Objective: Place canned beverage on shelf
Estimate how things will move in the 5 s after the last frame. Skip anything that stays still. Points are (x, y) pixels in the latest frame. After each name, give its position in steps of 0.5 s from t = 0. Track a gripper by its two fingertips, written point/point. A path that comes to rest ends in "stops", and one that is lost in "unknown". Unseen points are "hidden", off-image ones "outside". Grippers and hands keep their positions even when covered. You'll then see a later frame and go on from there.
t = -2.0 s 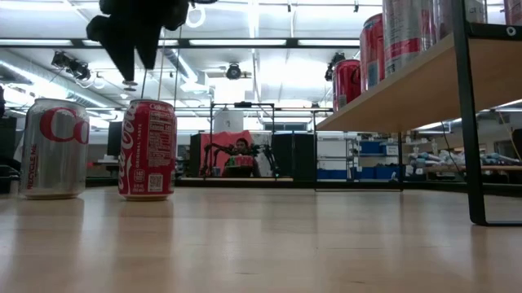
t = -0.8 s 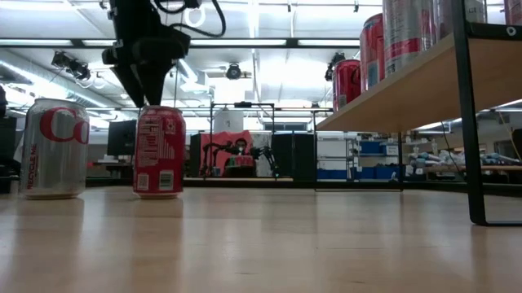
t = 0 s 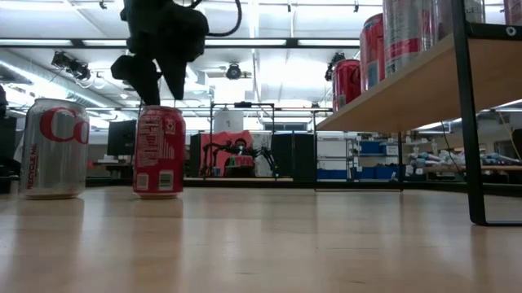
red Coca-Cola can: (159, 152) (162, 152) (164, 152) (164, 152) (164, 152) (164, 152) (164, 152) (165, 152) (192, 134) (243, 89) (268, 108)
robot's left gripper: (159, 115)/(179, 102) (167, 120)/(181, 111) (169, 105)/(184, 91) (152, 110)/(162, 104) (154, 109)/(164, 101) (162, 108)/(187, 89) (163, 123)/(188, 113) (155, 153)/(178, 152) (188, 140)/(201, 130) (245, 92)/(242, 83) (268, 117)/(266, 111)

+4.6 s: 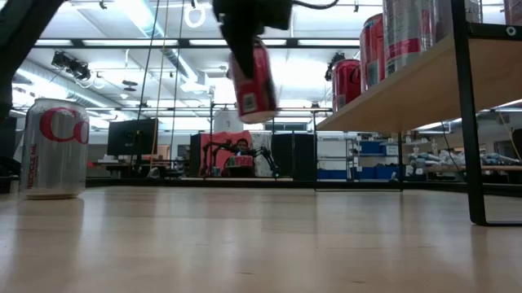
red Coca-Cola can: (253, 81) (272, 115) (285, 140) (290, 152) (293, 156) (293, 156) (293, 156) (293, 156) (293, 156) (294, 156) (304, 155)
robot's left gripper: (253, 90)/(250, 81) (270, 124)/(268, 119) (282, 145)/(282, 143) (286, 155)/(290, 153) (287, 143)/(295, 137) (273, 121)/(279, 113) (245, 101)/(246, 88) (248, 137)/(261, 129) (263, 162)/(279, 152) (281, 173)/(299, 162) (289, 170)/(306, 160)

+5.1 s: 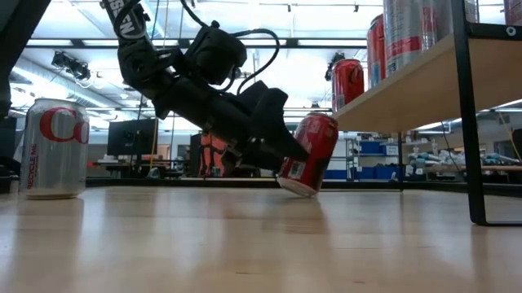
red Coca-Cola can: (308, 155) (307, 156) (306, 156) (306, 156) (306, 156) (307, 156) (307, 156) (313, 99) (324, 66) (341, 65) (349, 70)
robot's left gripper: (290, 169)/(306, 159) (280, 191)/(291, 187) (274, 195)/(293, 183) (283, 176)/(306, 164) (293, 161)/(315, 147) (300, 153)/(322, 136) (302, 150)/(320, 134) (306, 101)/(320, 77) (320, 59)/(337, 39) (337, 64)/(353, 41) (344, 68)/(363, 46)

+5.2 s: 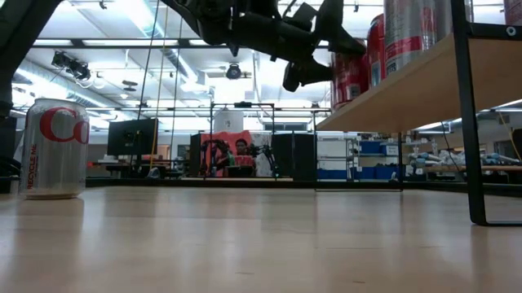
robot's left gripper: (344, 71)/(364, 50) (345, 71)/(368, 48) (344, 66)/(368, 41) (346, 43)/(369, 15) (320, 37)/(340, 13) (327, 85)/(343, 73) (336, 89)/(346, 82) (328, 79)/(337, 72) (207, 53)/(210, 43) (103, 41)/(76, 14) (83, 78)/(54, 62)

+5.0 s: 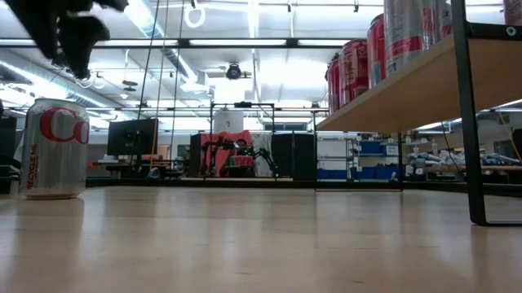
silver Diet Coke can: (55, 149) (56, 149) (59, 148) (84, 138) (146, 113) (250, 42) (333, 5) hidden hidden (280, 33) (300, 67)
robot's left gripper: (83, 78)/(54, 62) (50, 120)/(12, 115) (85, 142)/(54, 136) (87, 148)/(63, 142) (146, 130)/(132, 116) (247, 74)/(252, 39) outside outside outside (278, 22)/outside (314, 105)/(338, 75)

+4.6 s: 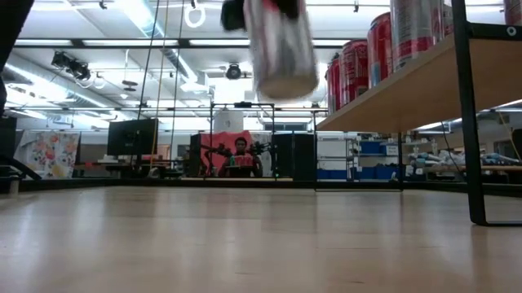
silver Diet Coke can: (280, 33) (305, 76) (330, 119) (340, 136) (339, 136) (339, 136) (339, 136) (342, 135) (371, 109) (395, 67) (404, 27)
robot's left gripper: (276, 51)/(291, 20) (320, 115)/(344, 84) (321, 146)/(348, 125) (327, 102)/(360, 64) (281, 80)/(284, 43) (287, 152)/(300, 124) (308, 174)/(330, 139) (333, 184)/(360, 151) (349, 157)/(380, 126) (362, 106)/(398, 63) (369, 25)/outside

